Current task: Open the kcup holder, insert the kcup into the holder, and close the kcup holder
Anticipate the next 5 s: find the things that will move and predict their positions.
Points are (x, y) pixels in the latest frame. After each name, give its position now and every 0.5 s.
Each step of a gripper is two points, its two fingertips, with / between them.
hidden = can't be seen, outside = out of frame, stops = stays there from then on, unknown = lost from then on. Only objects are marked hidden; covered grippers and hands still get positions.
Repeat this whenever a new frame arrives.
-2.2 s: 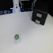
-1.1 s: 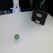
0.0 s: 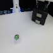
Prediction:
black k-cup holder drawer with gray handle: (40, 14) (40, 14) (40, 14) (40, 14) (40, 14) (40, 14) (40, 14) (40, 14) (40, 14) (40, 15) (39, 17)
white robot gripper with teal fingertips: (37, 8)/(45, 10) (38, 12)/(44, 14) (37, 13)/(44, 15) (37, 13)/(44, 16) (37, 14)/(43, 16) (36, 14)/(43, 17) (36, 15)/(42, 17) (36, 15)/(42, 17) (36, 16)/(41, 18) (36, 18)/(41, 20) (35, 20)/(41, 22)

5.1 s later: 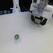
black k-cup holder drawer with gray handle: (39, 17) (39, 18) (39, 19) stops
white robot gripper with teal fingertips: (35, 21)/(41, 23) (34, 23)/(40, 25) (33, 24)/(40, 27) (33, 25)/(40, 28) (32, 27)/(40, 31) (28, 28)/(37, 35) (24, 30)/(30, 39) (20, 31)/(24, 42) (17, 34)/(18, 45) (16, 35)/(16, 46) (16, 36)/(17, 46)

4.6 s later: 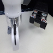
white k-cup with green lid: hidden hidden hidden hidden hidden (24, 26) (30, 17) (36, 12) (40, 11) (42, 11) (41, 11)
white robot gripper with teal fingertips: (16, 35)/(16, 46) (16, 36)/(17, 46) (16, 38)/(17, 44) (17, 38)/(17, 43) (18, 33)/(19, 39) (22, 24)/(25, 30) (28, 15)/(32, 20) (33, 11)/(38, 14) (37, 10)/(42, 12) (39, 10)/(44, 12) (39, 11)/(44, 12)

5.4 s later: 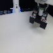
white k-cup with green lid: (41, 12) (40, 13) (40, 14) (40, 12) (40, 13) (40, 13) (41, 12) (41, 12) (40, 13) (40, 13) (39, 14)
white robot gripper with teal fingertips: (39, 11)/(43, 13) (38, 12)/(42, 14) (38, 13)/(42, 15) (38, 12)/(43, 13) (38, 12)/(43, 14) (38, 12)/(43, 14) (38, 12)/(43, 13) (38, 12)/(43, 13) (38, 12)/(43, 14) (37, 12)/(42, 14) (37, 14)/(42, 16)

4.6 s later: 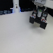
white k-cup with green lid: (40, 13) (39, 15) (39, 16) (39, 16) (39, 16) (39, 17) (39, 17) hidden hidden hidden hidden
white robot gripper with teal fingertips: (37, 13)/(42, 14) (37, 14)/(42, 16) (37, 15)/(42, 17) (37, 14)/(43, 16) (37, 13)/(44, 15) (37, 13)/(45, 15) (35, 15)/(44, 17) (34, 20)/(43, 23) (33, 25)/(42, 29) (32, 28)/(42, 29) (34, 28)/(41, 27)

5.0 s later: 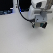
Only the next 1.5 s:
black k-cup holder drawer with gray handle: (39, 19) (39, 17) (40, 15) (40, 14)
white robot gripper with teal fingertips: (34, 28)/(41, 27) (37, 25)/(44, 24) (39, 20)/(45, 19) (40, 18)/(45, 16)

